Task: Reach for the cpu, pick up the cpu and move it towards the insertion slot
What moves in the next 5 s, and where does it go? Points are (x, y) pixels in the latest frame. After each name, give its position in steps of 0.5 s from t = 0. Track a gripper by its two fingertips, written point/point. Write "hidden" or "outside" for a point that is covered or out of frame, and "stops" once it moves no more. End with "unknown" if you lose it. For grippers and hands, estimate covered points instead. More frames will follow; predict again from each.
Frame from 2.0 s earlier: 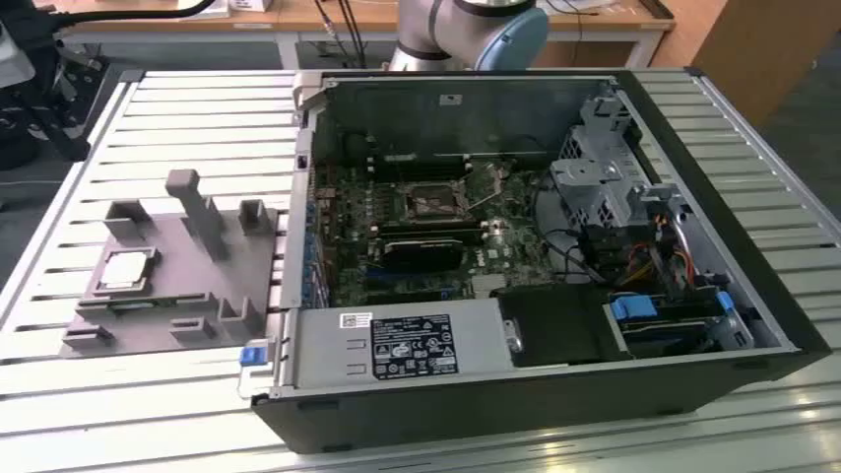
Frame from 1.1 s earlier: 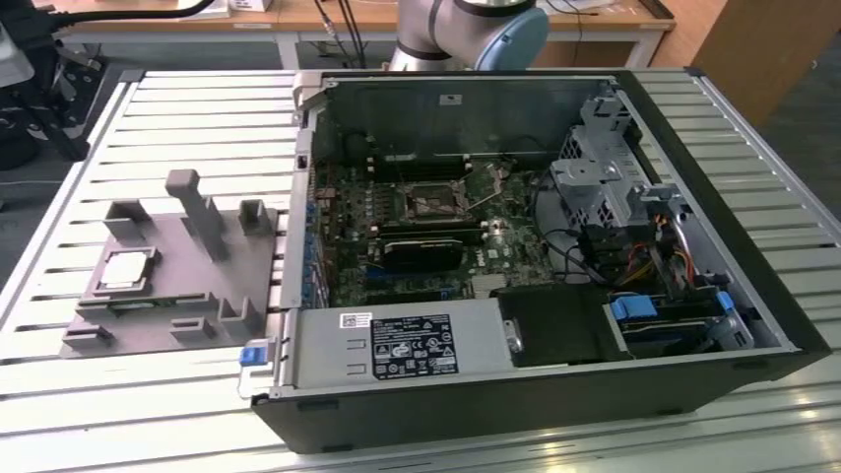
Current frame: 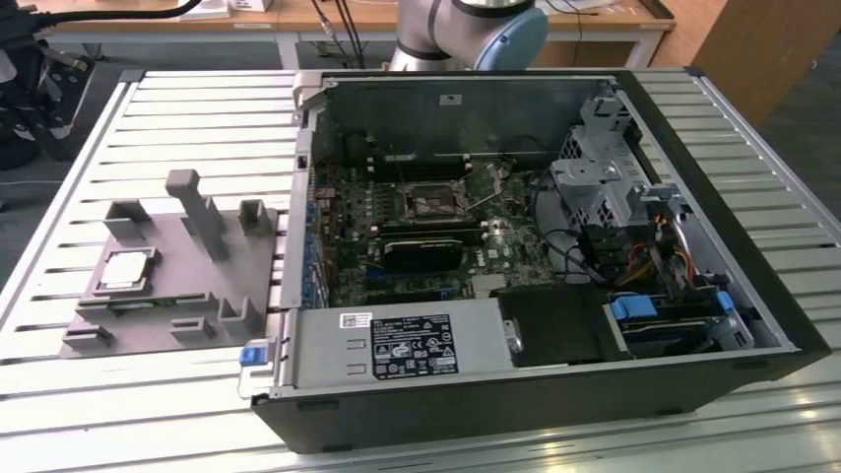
gripper: (69, 155)/(68, 155) (64, 155)/(63, 155) (59, 156)/(58, 156) (53, 156)/(52, 156) (47, 157)/(46, 157) (45, 161)/(44, 161) (48, 168)/(47, 168) (64, 175)/(42, 176) (80, 180)/(35, 183) (92, 185)/(31, 188) (97, 191)/(37, 194)

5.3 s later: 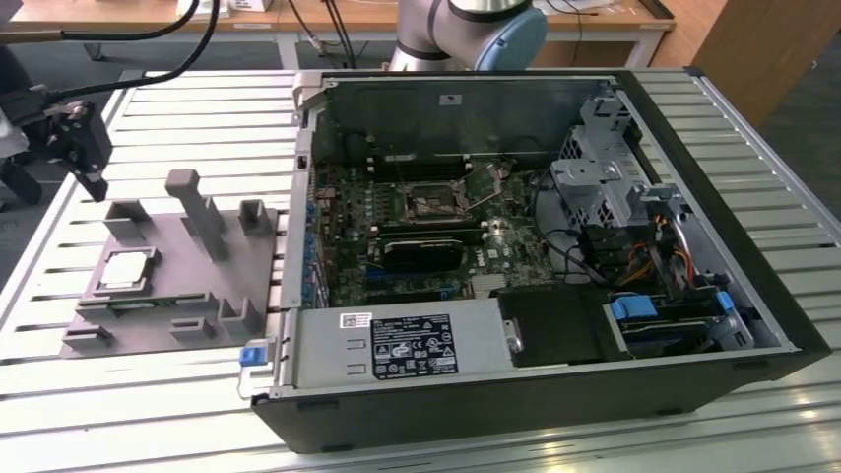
gripper: (100, 195)/(41, 198) (112, 199)/(38, 204) (117, 205)/(41, 209) (121, 210)/(47, 215) (126, 216)/(52, 220) (129, 222)/(56, 226) (132, 227)/(61, 232) (136, 232)/(66, 237) (140, 237)/(71, 242) (143, 242)/(75, 247) (146, 247)/(79, 252)

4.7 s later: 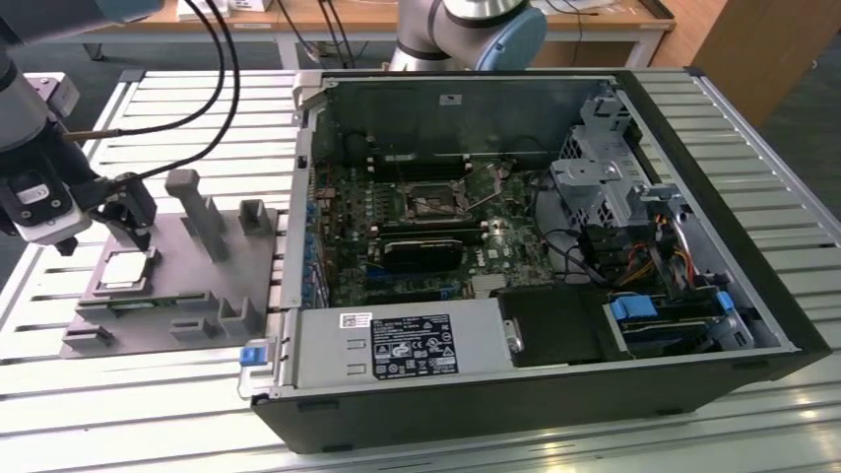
gripper: (144, 244)/(77, 249) (147, 249)/(81, 254) (150, 253)/(84, 258) (152, 258)/(88, 262) (154, 260)/(90, 265) (157, 264)/(94, 268) (158, 266)/(97, 270) (156, 267)/(101, 271) (154, 267)/(104, 271) stops

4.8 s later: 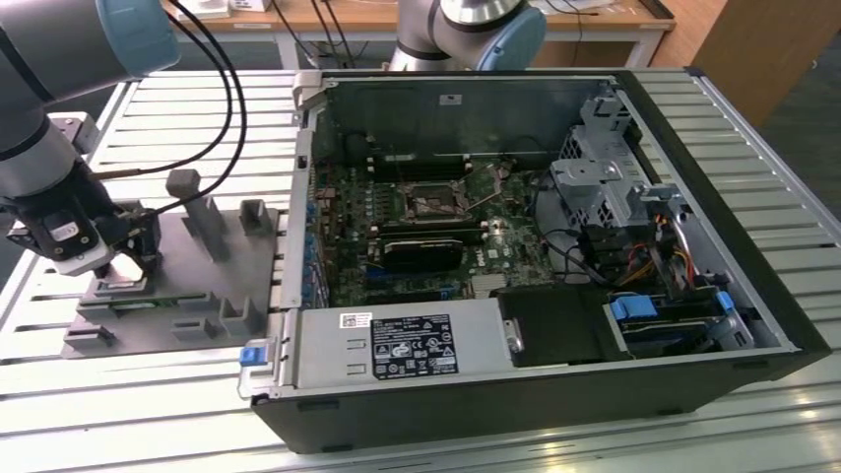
silver square CPU: (125, 268) (120, 263) (115, 257) (106, 246) (95, 234) (85, 221) (72, 208) (57, 193) (42, 178) (28, 163) (16, 149)
gripper: (149, 268)/(111, 271) (147, 265)/(108, 268) (141, 258)/(101, 261) (133, 247)/(91, 250) (123, 236)/(80, 238) (113, 223)/(69, 226) (103, 210)/(56, 212) (91, 195)/(42, 197) (78, 179)/(27, 181) (65, 163)/(12, 165) (54, 149)/outside

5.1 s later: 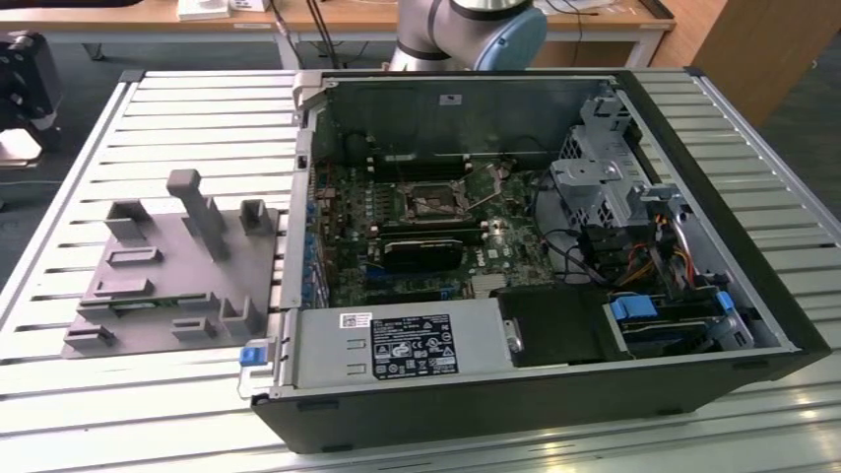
silver square CPU: (13, 146) (14, 142) (25, 142) (45, 141) (65, 139) (79, 136) (93, 133) (107, 130) (123, 127) (145, 126) (164, 125)
gripper: (52, 147)/outside (53, 142)/outside (67, 142)/(11, 144) (84, 141)/(29, 143) (103, 141)/(48, 143) (122, 140)/(68, 141) (145, 138)/(91, 140) (148, 133)/(95, 135) (156, 128)/(102, 129) (178, 127)/(125, 128) (197, 127)/(144, 128)

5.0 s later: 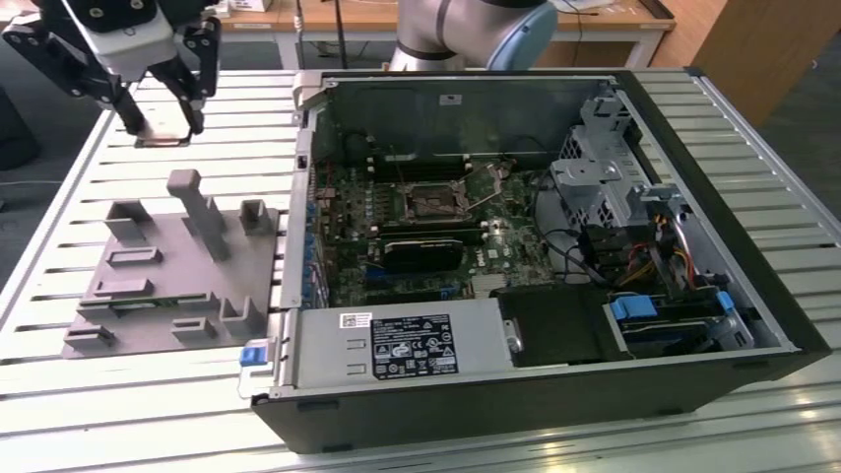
silver square CPU: (164, 125) (181, 126) (200, 126) (223, 127) (245, 128) (268, 128) (290, 129) (306, 129) (320, 129) (332, 128) (343, 127)
gripper: (197, 127)/(144, 128) (211, 128)/(159, 129) (231, 129)/(179, 129) (256, 129)/(205, 129) (280, 129)/(230, 129) (300, 130)/(251, 130) (319, 131)/(270, 131) (335, 130)/(286, 131) (347, 130)/(299, 132) (360, 131)/(312, 132) (369, 128)/(323, 130)

